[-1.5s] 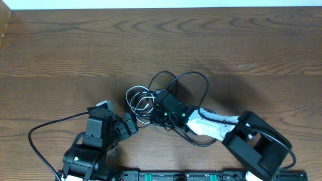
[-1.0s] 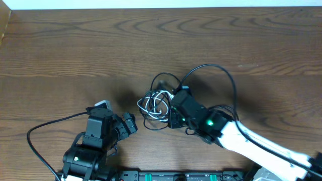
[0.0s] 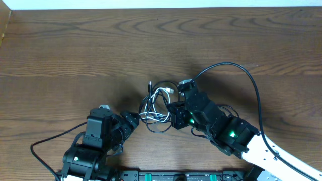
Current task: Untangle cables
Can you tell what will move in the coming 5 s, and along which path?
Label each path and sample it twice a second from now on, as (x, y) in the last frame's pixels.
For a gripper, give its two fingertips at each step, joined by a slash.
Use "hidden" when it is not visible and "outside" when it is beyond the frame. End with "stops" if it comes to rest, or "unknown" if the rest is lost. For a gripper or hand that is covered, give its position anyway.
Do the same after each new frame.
white cable: (157, 106) (158, 109) (160, 112) (161, 109) (156, 100) (158, 101) (162, 104) (166, 108) (168, 106) (170, 108) (172, 110)
black cable: (176, 111) (178, 111) (180, 112) (178, 110) (174, 109) (175, 109) (178, 111) (181, 115) (182, 117) (184, 119) (185, 121)
robot's left gripper: (127, 130)/(138, 115) (134, 132)/(143, 116) (151, 122)/(151, 122) (146, 102)/(147, 101) (146, 91)/(146, 91) (152, 95)/(153, 95) (160, 103)/(161, 103) (166, 106)/(167, 106) (166, 109)/(166, 109) (166, 104)/(166, 104) (171, 108)/(172, 108)
robot's right gripper: (168, 106)/(168, 106) (167, 107)/(167, 107) (167, 108)/(167, 108) (177, 121)/(180, 120) (177, 128)/(188, 125) (170, 123)/(181, 120) (168, 119)/(185, 109) (173, 111)/(175, 109) (191, 102)/(191, 102) (200, 108)/(211, 105) (184, 116)/(197, 109)

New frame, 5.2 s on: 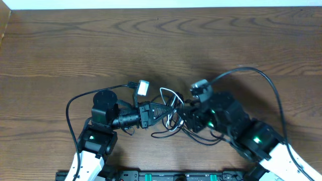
white cable: (173, 111) (178, 109) (179, 110) (179, 110) (181, 112) (184, 114) (183, 114) (184, 114) (188, 108) (188, 102) (183, 102)
robot's left gripper: (172, 109)/(172, 109) (173, 112)/(173, 112) (173, 110)/(174, 110) (175, 117)/(175, 118) (175, 115)/(175, 116) stops
robot's right gripper: (177, 110)/(188, 104) (182, 104)/(182, 104) (209, 99)/(209, 99) (195, 82)/(201, 80) (192, 86)/(215, 84) (199, 97)/(209, 96) (198, 107)/(208, 106) (206, 116)/(206, 116) (217, 85)/(217, 85) (216, 71)/(216, 71) (204, 82)/(212, 80)

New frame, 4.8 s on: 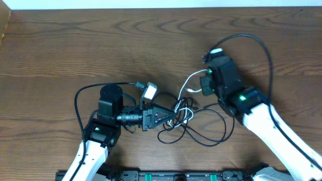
white cable: (186, 101) (177, 103) (168, 106) (166, 106) (163, 106) (161, 107) (159, 107) (158, 107) (162, 105) (174, 106) (187, 107)
black cable: (191, 121) (188, 118) (185, 116) (182, 115) (180, 115) (178, 115) (176, 116) (176, 116) (179, 116) stops
robot's left gripper: (175, 114)/(175, 115) (173, 108)/(173, 109) (157, 104)/(158, 104) (149, 104)/(156, 103) (144, 108)/(148, 106) (143, 106)/(144, 106) (139, 109)/(140, 108) stops
robot's right gripper: (207, 74)/(209, 73) (201, 84)/(214, 82) (201, 95)/(220, 93) (184, 101)/(202, 99) (170, 107)/(187, 103) (159, 108)/(174, 104) (155, 114)/(170, 108) (153, 112)/(158, 110) (159, 97)/(159, 97) (181, 97)/(181, 97) (240, 91)/(240, 91)

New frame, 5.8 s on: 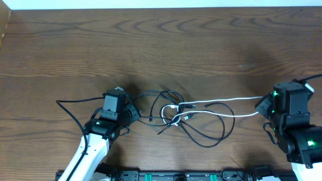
white cable: (204, 110) (161, 125) (162, 125) (160, 125) (160, 125) (160, 126) (159, 126) (158, 127) (159, 127) (159, 129) (159, 132)
robot's left gripper: (135, 110)/(135, 110) (131, 111)/(132, 110) (129, 112)/(134, 109) (130, 112)/(132, 111) (130, 112)/(131, 111) (130, 112)/(131, 111) (130, 112)/(131, 111) (130, 112)/(131, 111) (130, 112)/(131, 112) (130, 113)/(131, 112) (126, 116)/(135, 110)
robot's right gripper: (272, 100)/(272, 100) (271, 100)/(277, 106) (229, 96)/(239, 101) (178, 100)/(191, 97) (163, 119)/(172, 112) (156, 131)/(164, 118) (157, 132)/(157, 132) (150, 136)/(160, 122) (153, 136)/(158, 128) (156, 132)/(158, 128) (152, 125)/(152, 125)

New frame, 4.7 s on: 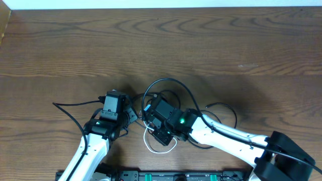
white cable: (159, 131) (158, 132) (162, 134) (178, 121) (194, 107) (199, 104) (198, 104) (195, 106) (194, 108) stops
robot's left gripper: (130, 113)/(131, 112) (130, 115)/(141, 108) (144, 108)/(146, 107) (141, 107)/(142, 107) (138, 91)/(140, 89) (135, 92)/(149, 82) (153, 83)/(163, 75) (137, 118)/(154, 108) (138, 120)/(155, 111) (147, 108)/(162, 101) (133, 129)/(151, 121)
robot's right gripper: (156, 133)/(156, 133) (153, 121)/(153, 121) (153, 124)/(153, 124) (202, 92)/(202, 92) (247, 93)/(247, 93) (247, 93)/(247, 93) (242, 94)/(242, 94) (241, 94)/(241, 94) (240, 95)/(240, 95) stops

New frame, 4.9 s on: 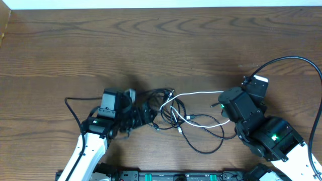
white cable: (193, 110) (192, 110) (191, 110) (190, 109) (184, 113) (176, 118) (174, 116) (173, 116) (172, 115) (171, 113) (169, 110)
robot's left gripper: (137, 123)/(155, 116) (129, 128)/(148, 120) (128, 107)/(150, 105) (128, 93)/(153, 97) (142, 96)/(164, 104) (145, 96)/(164, 103) (145, 101)/(162, 107) (139, 96)/(157, 97) (143, 104)/(153, 104) (149, 96)/(150, 95) (144, 89)/(153, 88)
robot's right gripper: (238, 96)/(238, 96) (237, 95)/(237, 95) (235, 95)/(235, 95) (233, 96)/(233, 96) (234, 97)/(234, 97) stops

